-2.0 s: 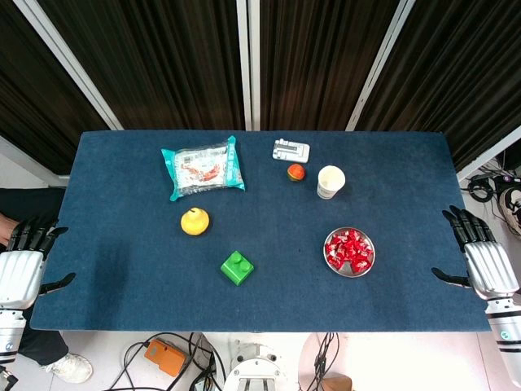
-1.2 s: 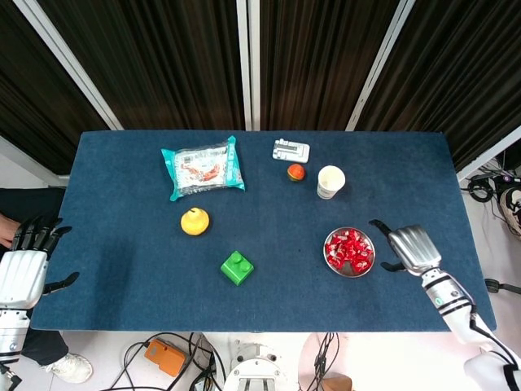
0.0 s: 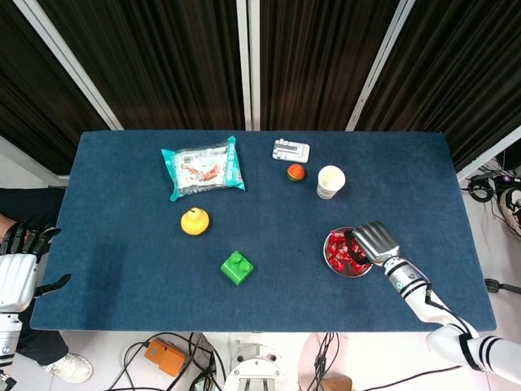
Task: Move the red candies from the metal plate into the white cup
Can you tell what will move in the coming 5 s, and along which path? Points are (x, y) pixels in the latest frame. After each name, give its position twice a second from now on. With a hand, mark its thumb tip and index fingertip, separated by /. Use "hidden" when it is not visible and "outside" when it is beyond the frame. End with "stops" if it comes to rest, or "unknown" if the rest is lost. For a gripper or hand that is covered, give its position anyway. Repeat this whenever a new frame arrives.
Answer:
red wrapped candy: (356, 248) (355, 213) (342, 182) (331, 173) (326, 182) (329, 185) stops
red wrapped candy: (353, 236) (353, 236) (353, 236) (353, 236) (353, 236) (353, 236) (353, 236) (354, 236) (356, 233) (355, 213) (345, 185)
right robot hand: (351, 253)/(348, 243) (360, 218)/(359, 209) (346, 187)/(344, 178) (334, 178)/(332, 169) (335, 180)/(333, 170) (343, 192)/(339, 169) (356, 239)/(347, 216) (351, 244)/(347, 226) (350, 236)/(347, 229) (349, 216)/(347, 209) (337, 188)/(336, 181)

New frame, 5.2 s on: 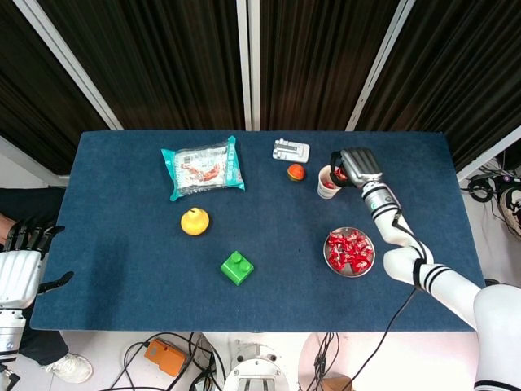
red wrapped candy: (340, 174) (340, 176) (342, 175) (330, 180) stops
red wrapped candy: (336, 238) (336, 238) (336, 238) (336, 238) (336, 238) (337, 238) (341, 227) (346, 203) (340, 178) (330, 180) (331, 182)
right robot hand: (333, 177)/(332, 169) (334, 178)/(328, 159) (336, 178)/(332, 154) (331, 189)/(327, 152) (341, 231)/(337, 206) (341, 247)/(338, 229) (341, 234)/(339, 219) (346, 209)/(344, 197) (343, 182)/(341, 170) (338, 188)/(334, 170) (340, 226)/(334, 202)

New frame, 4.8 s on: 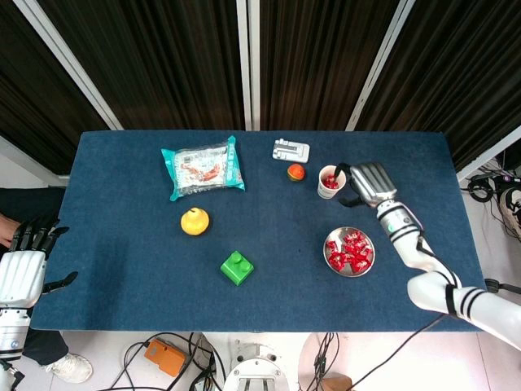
red wrapped candy: (332, 247) (332, 247) (332, 248) (332, 247) (339, 221) (337, 181) (331, 181) stops
red wrapped candy: (348, 248) (348, 248) (348, 248) (348, 248) (348, 248) (348, 248) (348, 248) (348, 248) (349, 248) (350, 248) (348, 231)
right robot hand: (339, 200)/(335, 175) (340, 252)/(333, 231) (337, 255)/(333, 238) (336, 250)/(334, 240) (344, 224)/(343, 215) (345, 185)/(345, 176) (343, 185)/(341, 174) (350, 211)/(346, 192) (356, 254)/(349, 236) (352, 255)/(346, 240) (347, 237)/(345, 226)

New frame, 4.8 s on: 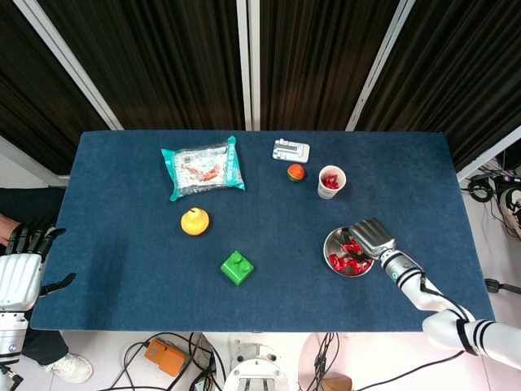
red wrapped candy: (351, 248) (343, 207) (332, 177) (330, 181) stops
red wrapped candy: (336, 262) (336, 262) (336, 262) (336, 262) (336, 262) (336, 262) (337, 262) (340, 254) (347, 201) (337, 177) (328, 178)
right robot hand: (350, 253)/(347, 242) (343, 213)/(341, 201) (335, 182)/(333, 170) (339, 183)/(335, 165) (353, 237)/(345, 217) (346, 256)/(338, 236) (341, 271)/(333, 253) (341, 261)/(338, 247) (348, 208)/(348, 195) (341, 184)/(340, 168) (343, 196)/(339, 176)

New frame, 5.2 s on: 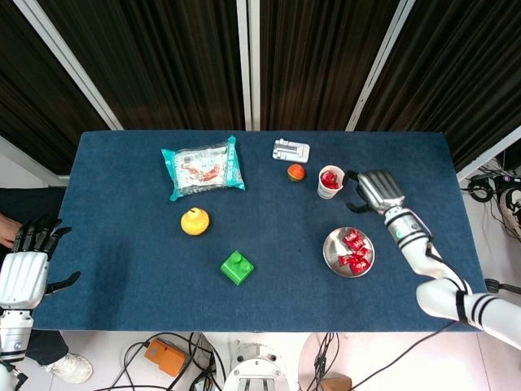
red wrapped candy: (347, 261) (347, 261) (347, 260) (343, 234) (340, 188) (334, 179) stops
red wrapped candy: (361, 253) (361, 253) hidden (361, 253) (361, 253) (361, 253) (361, 253) (361, 253) (361, 253) (361, 251) (359, 231)
right robot hand: (348, 204)/(344, 183) (361, 266)/(354, 247) (348, 265)/(344, 253) (344, 239)/(340, 228) (339, 193)/(337, 182) (342, 190)/(337, 169) (353, 214)/(348, 193) (366, 247)/(360, 224) (368, 259)/(361, 237) (362, 257)/(357, 240) (358, 237)/(355, 224)

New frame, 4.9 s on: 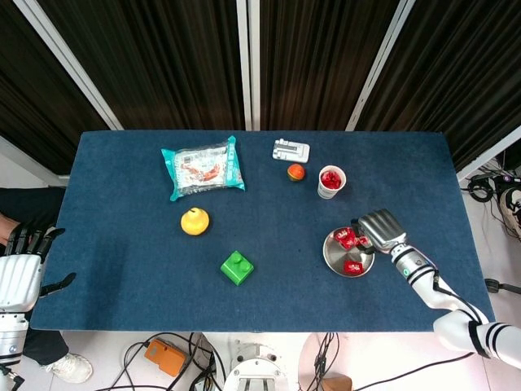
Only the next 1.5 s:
red wrapped candy: (361, 241) (350, 190) (333, 177) (330, 178)
right robot hand: (360, 247)/(357, 234) (350, 196)/(348, 184) (338, 183)/(336, 171) (342, 188)/(339, 161)

